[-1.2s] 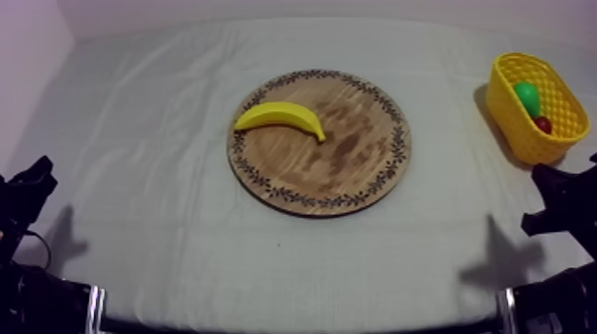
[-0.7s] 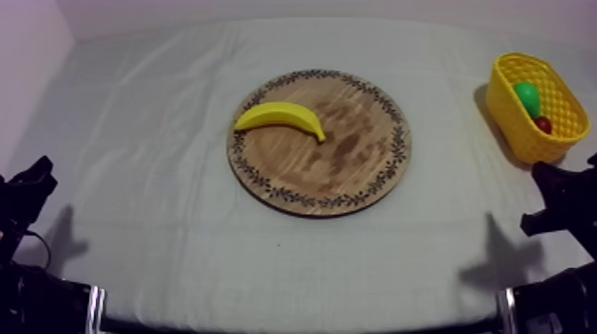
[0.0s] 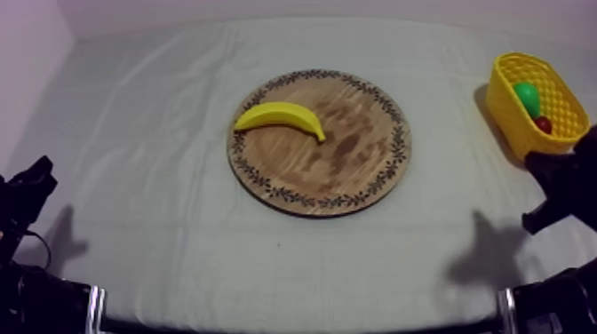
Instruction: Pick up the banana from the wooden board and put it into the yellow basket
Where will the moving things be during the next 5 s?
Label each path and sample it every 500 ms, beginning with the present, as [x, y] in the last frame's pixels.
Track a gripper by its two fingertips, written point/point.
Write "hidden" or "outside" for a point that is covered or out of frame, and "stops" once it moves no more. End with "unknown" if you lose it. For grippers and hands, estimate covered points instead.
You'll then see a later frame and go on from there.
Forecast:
yellow banana: [280, 117] [280, 117] [280, 117] [280, 117] [280, 117] [280, 117] [280, 117] [280, 117] [297, 104] [362, 85] [487, 71]
robot's right gripper: [537, 169]/[538, 169] [496, 106]/[496, 106] [397, 56]/[397, 55] [329, 85]/[331, 80] [303, 116]/[328, 57] [284, 126]/[307, 72] [278, 130]/[299, 81] [279, 132]/[299, 88] [287, 117]/[296, 98] [352, 90]/[361, 69] [494, 79]/[505, 60]

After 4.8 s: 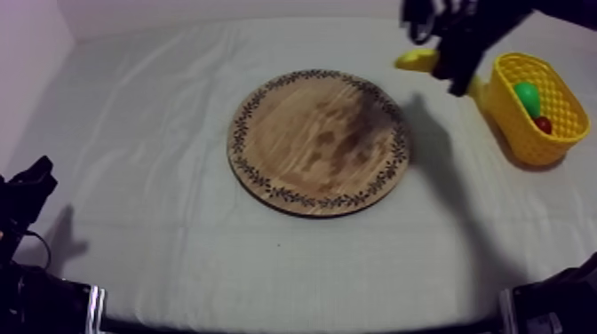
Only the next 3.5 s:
yellow banana: [444, 69] [552, 73] [550, 90] [530, 116] stops
robot's right gripper: [440, 82]/[450, 61] [550, 85]/[562, 69] [549, 100]/[564, 84] [565, 83]/[574, 76] [581, 120]/[582, 120] [564, 175]/[564, 174] [564, 179]/[565, 179] [564, 173]/[564, 173]

